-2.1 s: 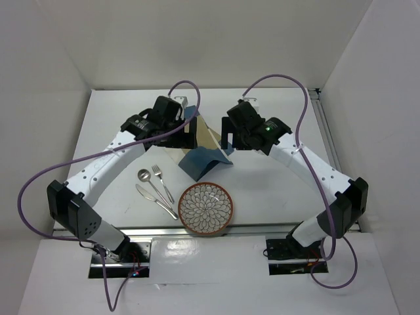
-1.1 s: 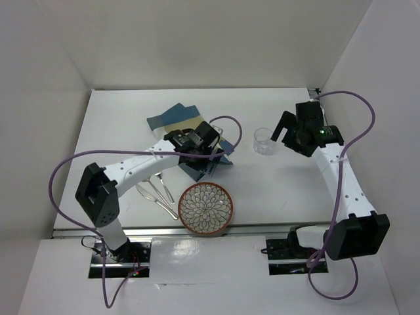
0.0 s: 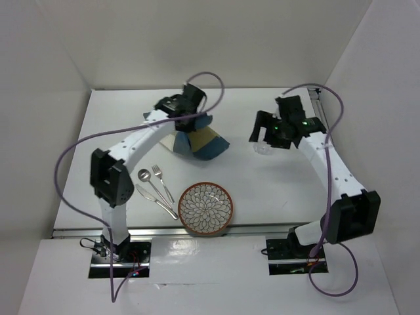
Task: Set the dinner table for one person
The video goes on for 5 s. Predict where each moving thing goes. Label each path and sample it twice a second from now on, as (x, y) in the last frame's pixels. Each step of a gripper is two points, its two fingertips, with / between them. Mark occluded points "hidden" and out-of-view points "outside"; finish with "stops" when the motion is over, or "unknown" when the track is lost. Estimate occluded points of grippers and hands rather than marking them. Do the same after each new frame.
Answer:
blue and tan placemat: (190, 136) (172, 145) (169, 150) (167, 149) (166, 136) (183, 112) (187, 127) (187, 123) (186, 135) (188, 154) (194, 154)
robot's left gripper: (185, 128)/(185, 128) (148, 145)/(148, 145) (146, 143)/(146, 143) (145, 142)/(145, 142) (145, 123)/(145, 123) (150, 100)/(150, 100) (158, 146)/(158, 146) (151, 101)/(151, 101) (154, 166)/(165, 152) (138, 140)/(144, 135) (136, 149)/(143, 143)
robot's right gripper: (250, 140)/(270, 144) (196, 141)/(215, 136) (195, 171)/(213, 167) (199, 175)/(203, 174) (203, 152)/(203, 152) (230, 103)/(230, 103) (234, 147)/(234, 147) (235, 96)/(235, 96) (242, 156)/(243, 156) (223, 136)/(232, 137) (200, 146)/(207, 145)

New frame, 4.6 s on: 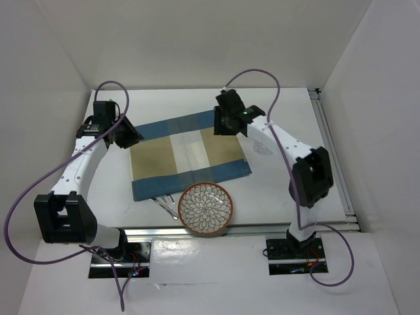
blue and tan placemat: (188, 154) (195, 154) (201, 155) (203, 155) (205, 152) (205, 148) (205, 147) (205, 147) (205, 147) (209, 146) (214, 145)
clear drinking glass: (264, 141) (264, 141) (264, 141) (264, 141) (264, 141) (264, 141) (264, 141) (264, 141) (264, 141) (260, 127) (254, 107)
robot's left gripper: (138, 141)/(142, 137) (136, 150)/(143, 144) (141, 154)/(151, 148) (160, 158)/(169, 155) (164, 150)/(173, 148) (166, 144)/(175, 142) (165, 143)/(175, 141) (160, 132)/(171, 129) (166, 149)/(177, 147) (171, 153)/(182, 151) (178, 151)/(188, 150)
robot's right gripper: (215, 133)/(223, 133) (200, 146)/(208, 146) (222, 149)/(228, 150) (226, 149)/(231, 150) (229, 149)/(234, 150) (229, 146)/(235, 148) (229, 141)/(238, 143) (267, 119)/(282, 126) (268, 135)/(280, 141) (282, 136)/(283, 136) (267, 105)/(267, 106)

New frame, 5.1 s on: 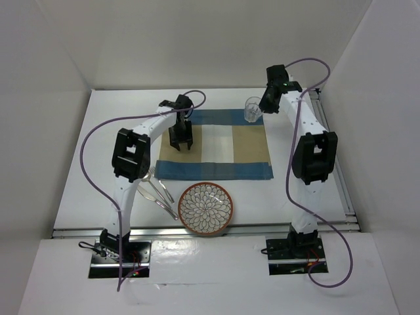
clear drinking glass: (253, 110) (253, 113) (253, 117) stops
flower-patterned plate: (205, 208) (205, 208) (205, 208) (205, 208) (205, 208) (205, 208) (212, 205) (212, 195) (209, 135) (213, 133) (215, 136)
robot's left gripper: (179, 150)/(189, 149) (177, 146)/(189, 146) (176, 143)/(187, 143) (167, 150)/(185, 150) (168, 193)/(187, 193) (179, 201)/(192, 201) (193, 199)/(193, 199) (190, 187)/(190, 187) (188, 136)/(188, 136) (195, 135)/(195, 135) (191, 144)/(203, 137)
robot's right gripper: (264, 110)/(264, 111) (262, 118)/(262, 118) (257, 117)/(265, 120) (263, 108)/(282, 117) (262, 151)/(283, 159) (262, 152)/(283, 160) (264, 152)/(285, 160) (265, 153)/(286, 161) stops

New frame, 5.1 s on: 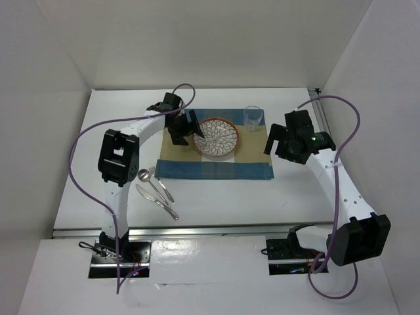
silver fork: (163, 183) (163, 183) (163, 183) (163, 183) (163, 183) (166, 186) (167, 188) (169, 189) (174, 184) (177, 167) (180, 149)
robot's left gripper: (188, 144)/(203, 136) (138, 125)/(155, 115) (105, 150)/(124, 136) (110, 154)/(128, 140) (112, 154)/(129, 140) (115, 157)/(133, 143) (117, 157)/(134, 143) (118, 158)/(135, 144) (119, 158)/(136, 145) (119, 159)/(135, 145) (116, 160)/(132, 146)
robot's right gripper: (267, 152)/(289, 158) (193, 170)/(214, 165) (154, 182)/(166, 177) (161, 185)/(168, 182) (162, 186)/(168, 183) (166, 187)/(172, 184) (164, 188)/(170, 185) (166, 189)/(167, 189) (174, 190)/(174, 190) (178, 174)/(178, 174) (180, 146)/(180, 146)

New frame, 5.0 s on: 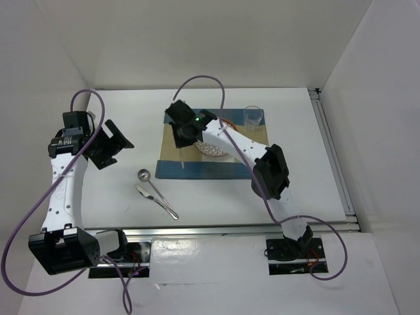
silver fork: (180, 149) (186, 141) (182, 144) stops
silver spoon: (154, 188) (154, 188) (154, 188) (154, 188) (154, 188) (159, 183) (172, 167) (251, 160) (249, 154) (246, 151) (246, 151)
robot's left gripper: (116, 160)/(132, 146) (115, 164)/(132, 150) (114, 164)/(130, 149) (112, 162)/(127, 146) (112, 160)/(128, 144) (113, 160)/(128, 144) (115, 159)/(130, 143) (116, 159)/(131, 143) (116, 158)/(131, 143) (116, 158)/(131, 144) (109, 156)/(125, 140)
robot's right gripper: (180, 146)/(180, 146) (186, 137)/(186, 137) (178, 141)/(186, 141) (155, 165)/(166, 162) (149, 192)/(159, 186) (161, 186)/(161, 186) (174, 167)/(174, 167) (253, 160)/(253, 160) (250, 154)/(250, 154) (246, 147)/(252, 147) (172, 177)/(186, 169)

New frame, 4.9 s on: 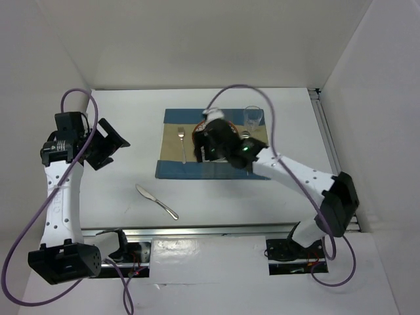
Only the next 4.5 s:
silver table knife: (157, 201) (157, 201) (157, 201) (159, 200) (169, 194) (194, 173) (224, 161) (243, 155) (256, 151) (256, 150)
robot's right gripper: (195, 153)/(211, 148) (156, 206)/(168, 194) (162, 208)/(168, 201) (164, 206)/(166, 203) (173, 201)/(175, 199) (197, 179)/(199, 177) (227, 166)/(231, 165) (256, 157)/(259, 157) (255, 158)/(258, 158) (254, 149)/(269, 150)

